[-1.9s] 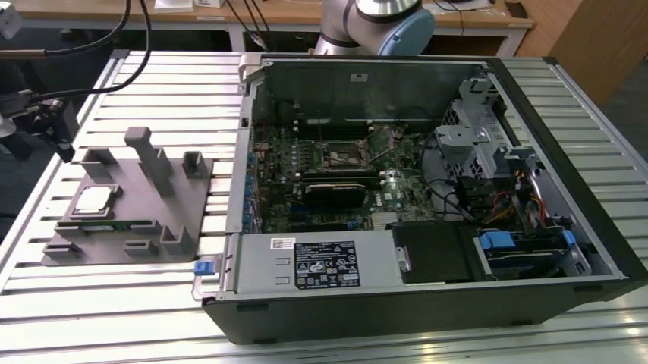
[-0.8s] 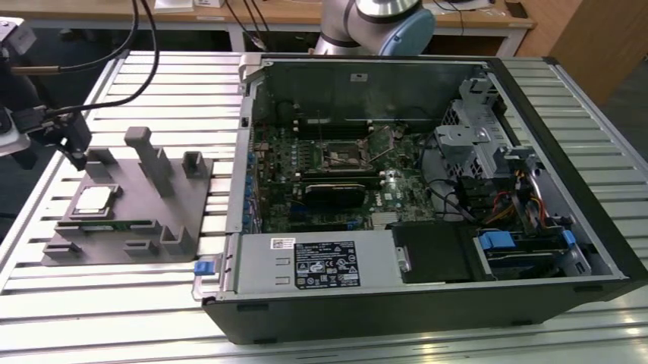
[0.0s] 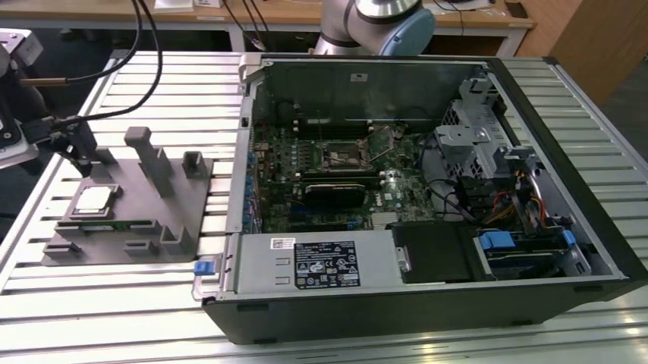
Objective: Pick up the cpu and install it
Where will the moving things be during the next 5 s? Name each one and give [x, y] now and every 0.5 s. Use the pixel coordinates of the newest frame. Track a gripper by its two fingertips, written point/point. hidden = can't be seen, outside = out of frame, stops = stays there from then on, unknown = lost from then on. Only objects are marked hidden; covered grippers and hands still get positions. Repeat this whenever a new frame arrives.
gripper: [97, 182]/[53, 182] [101, 186]/[58, 186] [103, 188]/[61, 188] [106, 191]/[64, 191] [109, 193]/[67, 194] [111, 196]/[70, 196] [113, 199]/[73, 199] [116, 201]/[75, 202] [118, 203]/[78, 204] [120, 205]/[80, 206] [119, 206]/[83, 207]

